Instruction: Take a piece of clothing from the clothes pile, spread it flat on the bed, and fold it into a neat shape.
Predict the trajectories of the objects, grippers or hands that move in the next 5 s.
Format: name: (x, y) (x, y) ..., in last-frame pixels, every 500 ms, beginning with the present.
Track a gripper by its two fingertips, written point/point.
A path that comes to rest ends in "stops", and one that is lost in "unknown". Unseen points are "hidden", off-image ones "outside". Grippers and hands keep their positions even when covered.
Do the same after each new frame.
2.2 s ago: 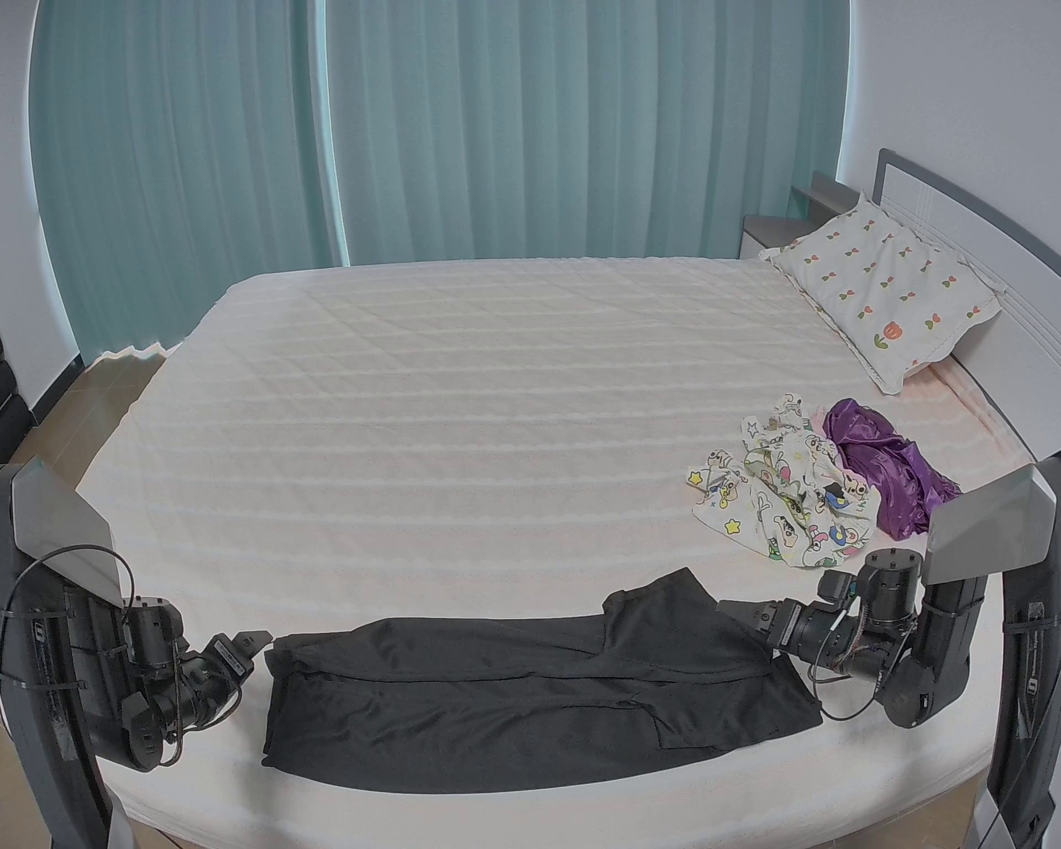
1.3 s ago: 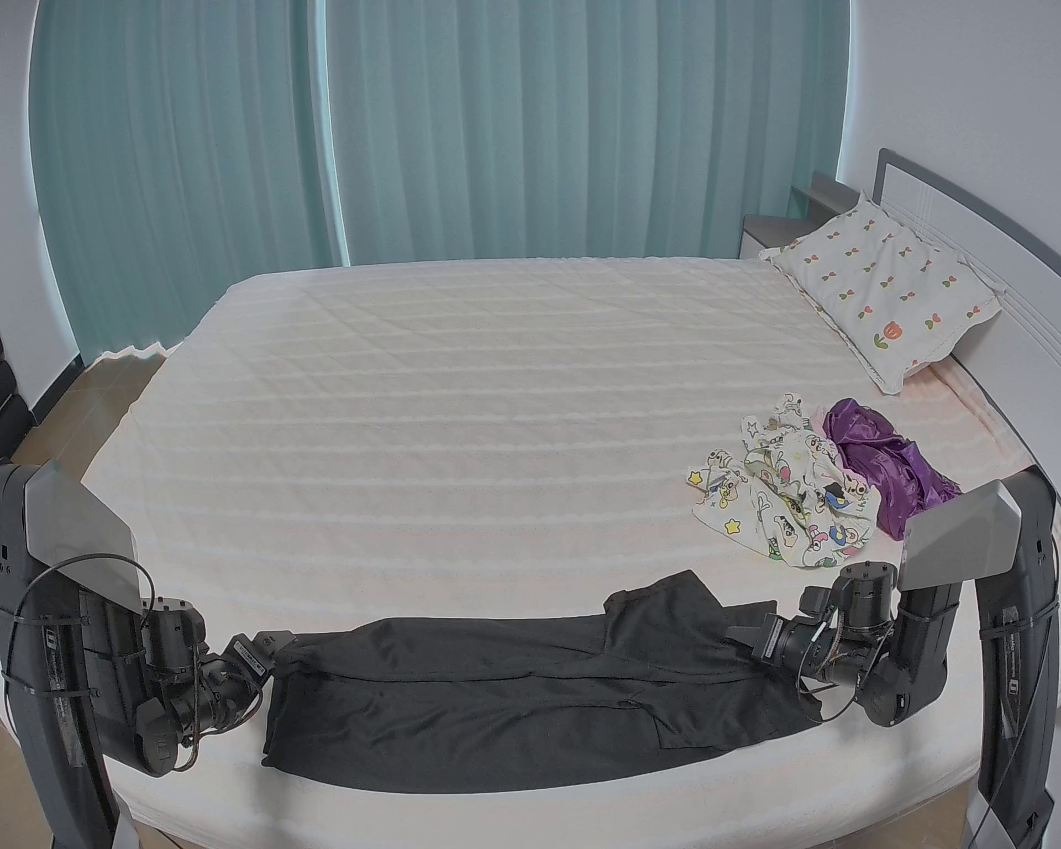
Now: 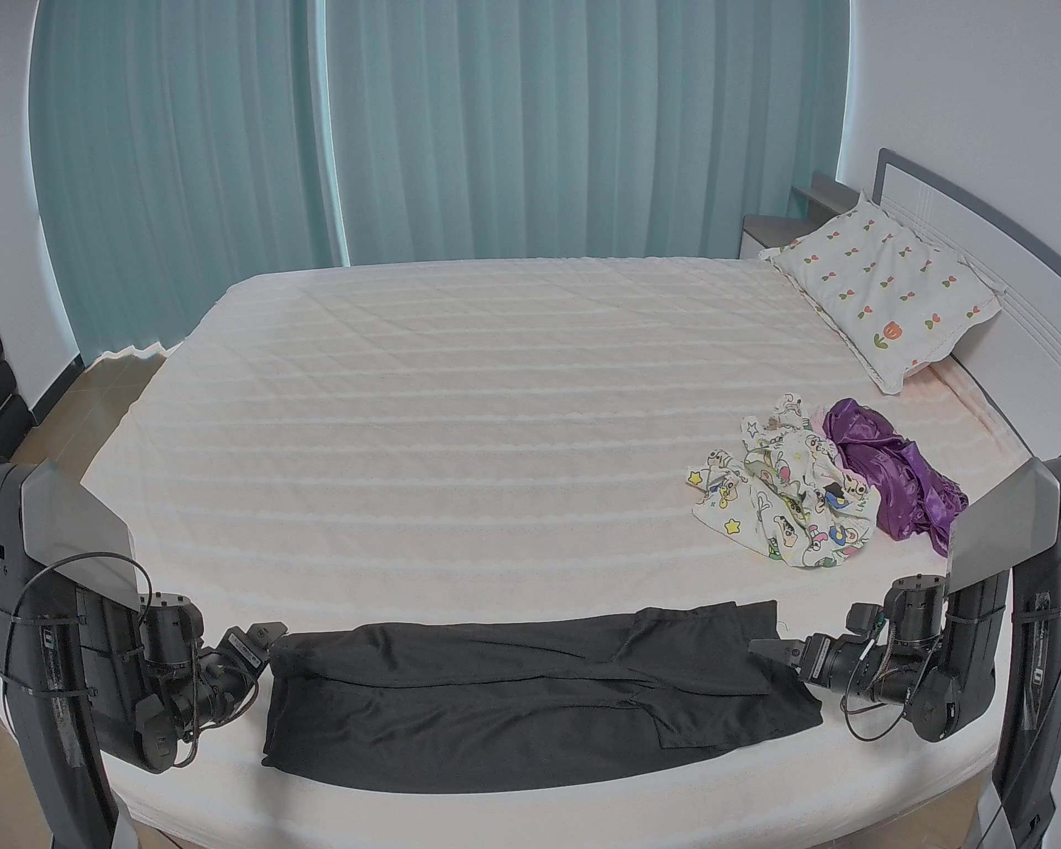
robot's left gripper: (248, 678)/(282, 628) (255, 663)/(291, 624) (266, 692)/(269, 691) (254, 711)/(284, 703) (231, 667)/(286, 641) (250, 657)/(304, 629) (286, 653)/(334, 632) (292, 637)/(295, 636) (291, 616)/(294, 614) stops
robot's right gripper: (753, 643)/(793, 659) (755, 632)/(794, 650) (755, 633)/(794, 652) (753, 637)/(792, 655) (754, 634)/(793, 653) (753, 635)/(792, 653) (752, 634)/(791, 652) (749, 639)/(789, 657) (753, 615)/(788, 641) (742, 602)/(777, 627) (757, 595)/(759, 596)

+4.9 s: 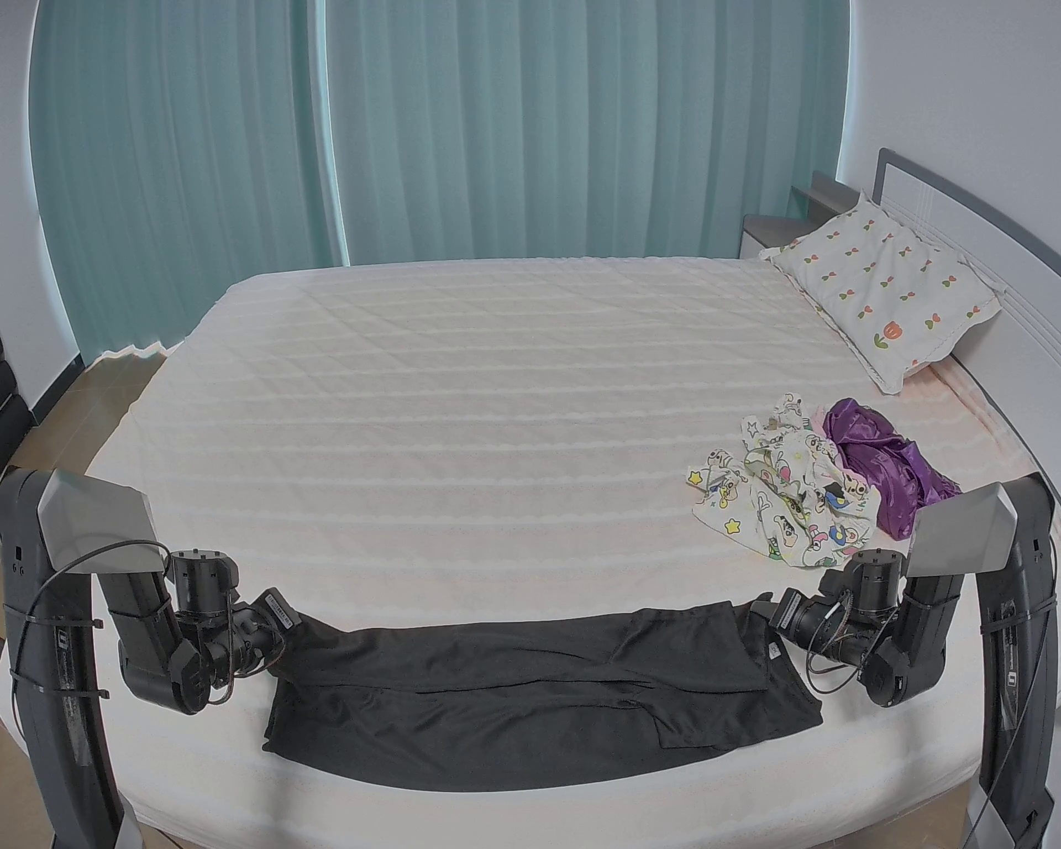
black shirt: (535, 695) (537, 692) (537, 692) (538, 678) (540, 664) (541, 651) (542, 640) stops
robot's left gripper: (290, 615)/(292, 613) (283, 616)/(286, 614) (283, 622)/(289, 617) (258, 639)/(301, 597) (263, 654)/(304, 612) (265, 675)/(314, 643) (272, 686)/(326, 658) (285, 688)/(321, 671) (291, 689)/(294, 688) (280, 707)/(283, 706) (266, 719)/(292, 715)
robot's right gripper: (755, 604)/(757, 606) (763, 581)/(765, 583) (764, 580)/(766, 582) (763, 562)/(794, 595) (770, 567)/(797, 607) (763, 570)/(790, 610) stops

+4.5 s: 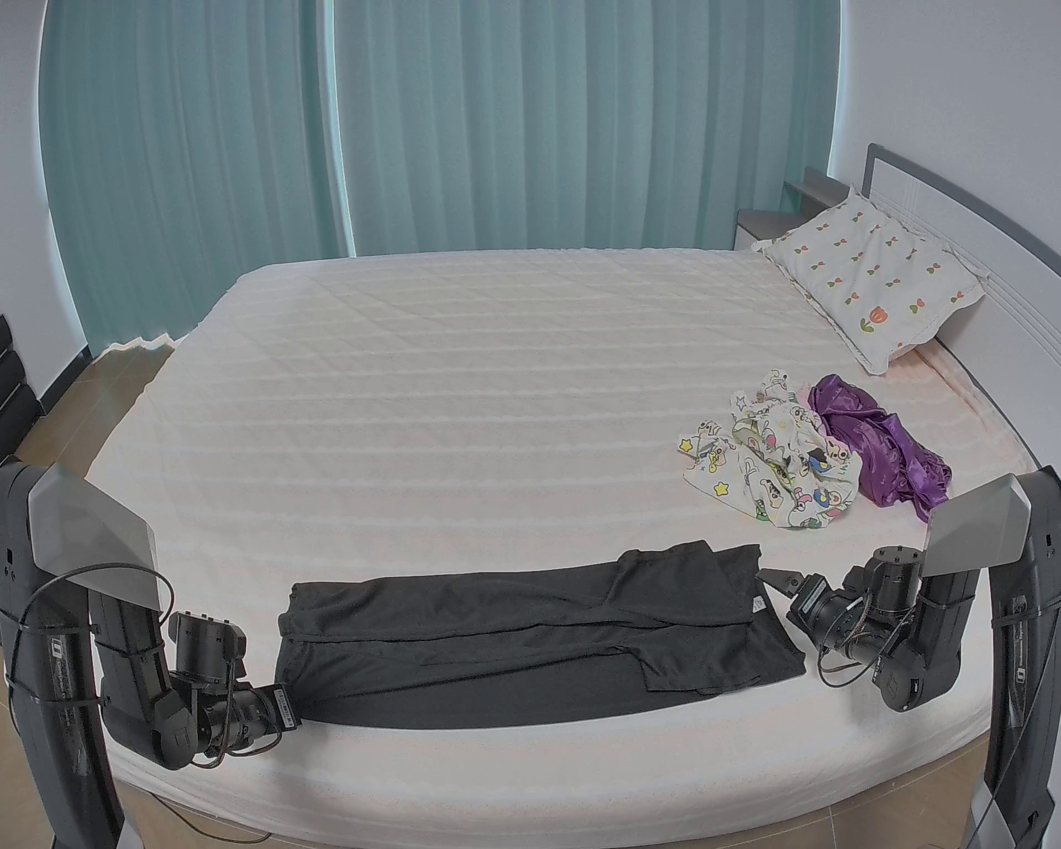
robot's left gripper: (280, 707)/(283, 706) (266, 719)/(292, 715) (236, 677)/(296, 654) (274, 656)/(322, 622) (298, 630)/(300, 628) (296, 619)/(299, 616) (294, 613)/(297, 611) (288, 617)/(290, 614) (277, 651)/(296, 640) (265, 651)/(319, 620) (292, 620)/(295, 618)
robot's right gripper: (762, 572)/(789, 612) (762, 573)/(789, 613) (762, 572)/(789, 612) (762, 571)/(790, 611) (734, 568)/(767, 606) (723, 579)/(759, 617) (729, 588)/(735, 593) (738, 581)/(740, 584) stops

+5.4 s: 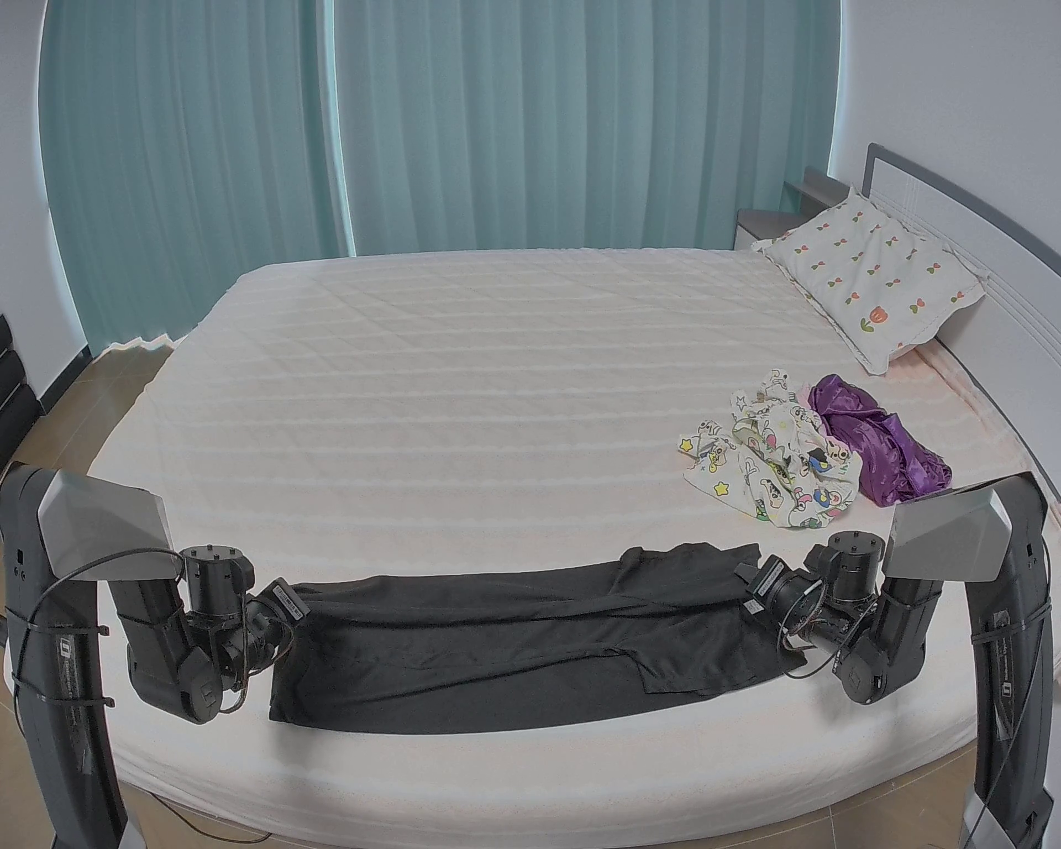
robot's left gripper: (289, 601)/(292, 599) (277, 567)/(279, 564) (276, 607)/(278, 604) (281, 650)/(287, 647) (253, 669)/(304, 637) (248, 647)/(284, 601) (254, 646)/(289, 600) stops
robot's right gripper: (741, 567)/(743, 569) (752, 530)/(754, 532) (755, 565)/(757, 568) (755, 590)/(757, 592) (759, 567)/(797, 598) (729, 565)/(767, 593) (706, 565)/(745, 588) (731, 588)/(733, 589) (745, 600)/(747, 602) (732, 594)/(767, 612) (727, 589)/(766, 613)

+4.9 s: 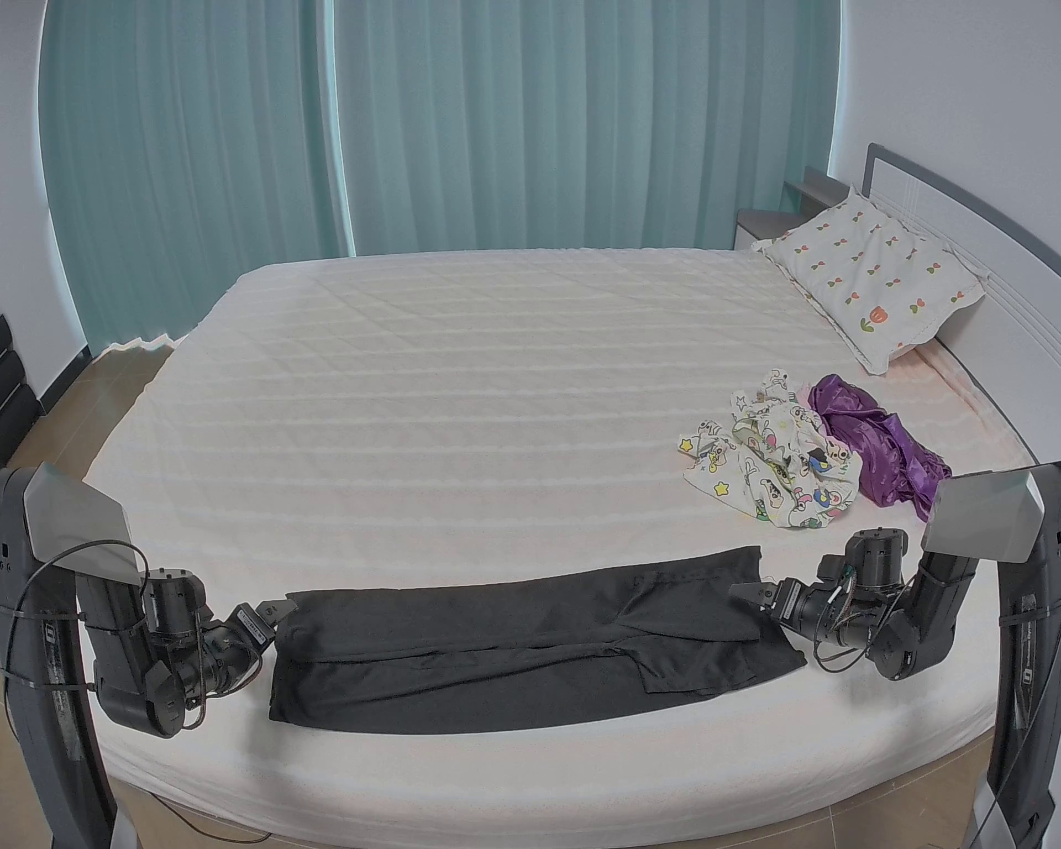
robot's left gripper: (255, 650)/(292, 606) (254, 651)/(291, 607) (254, 651)/(291, 607) (254, 651)/(291, 607) (255, 643)/(292, 599) (263, 676)/(304, 633) (259, 712)/(311, 682) (286, 707)/(301, 701) (279, 720)/(282, 718) (267, 715)/(270, 714) (241, 721)/(300, 702)
robot's right gripper: (733, 588)/(773, 610) (721, 592)/(745, 606) (745, 579)/(748, 580) (736, 569)/(760, 583) (741, 569)/(780, 593) (737, 603)/(775, 633) (734, 614)/(773, 644) (736, 613)/(775, 643) (737, 618)/(777, 648) (730, 621)/(770, 650) (724, 627)/(766, 654)

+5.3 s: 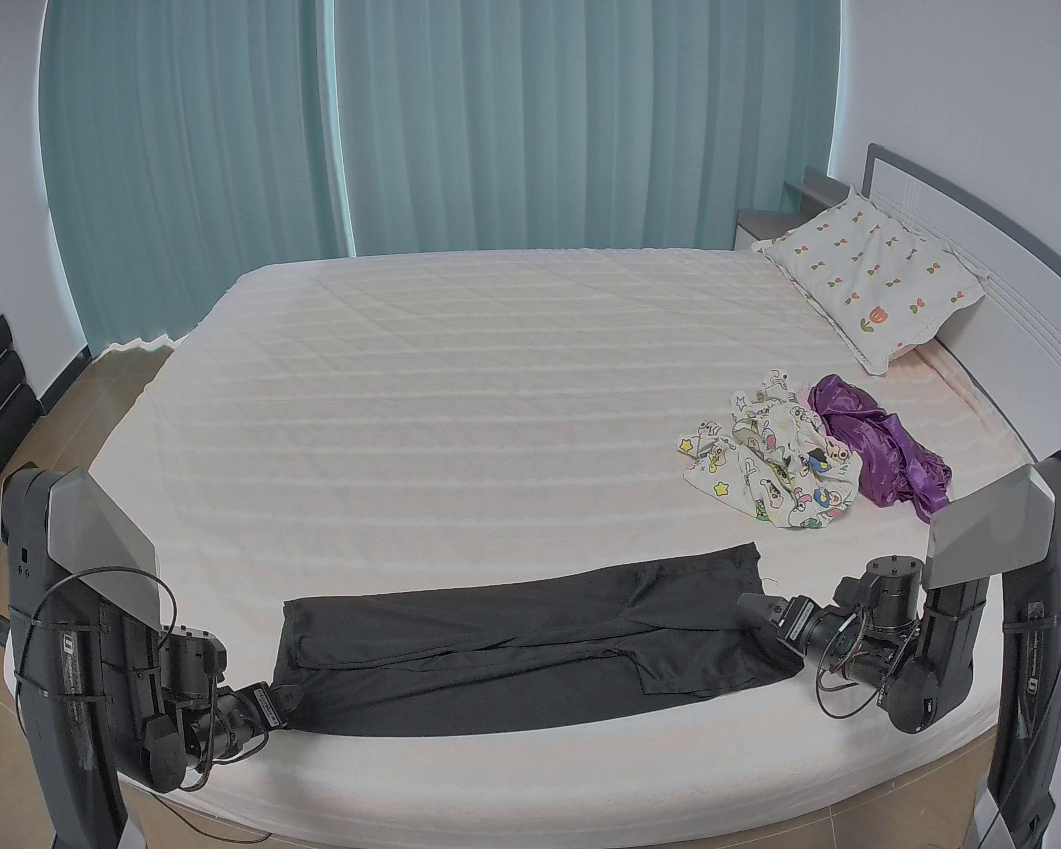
robot's left gripper: (237, 714)/(296, 692) (239, 711)/(293, 684) (238, 708)/(290, 681) (236, 708)/(288, 680) (232, 693)/(280, 660) (244, 666)/(295, 634) (271, 649)/(330, 638) (279, 657)/(340, 651) (298, 653)/(330, 650) (302, 652)/(307, 651) (276, 641)/(281, 640)
robot's right gripper: (743, 598)/(783, 629) (711, 643)/(757, 664) (721, 658)/(739, 666) (747, 668)/(750, 669) (730, 654)/(777, 675) (751, 630)/(790, 657) (748, 634)/(788, 662) (742, 640)/(783, 666) (740, 642)/(781, 668) (740, 641)/(781, 667) (765, 600)/(799, 636)

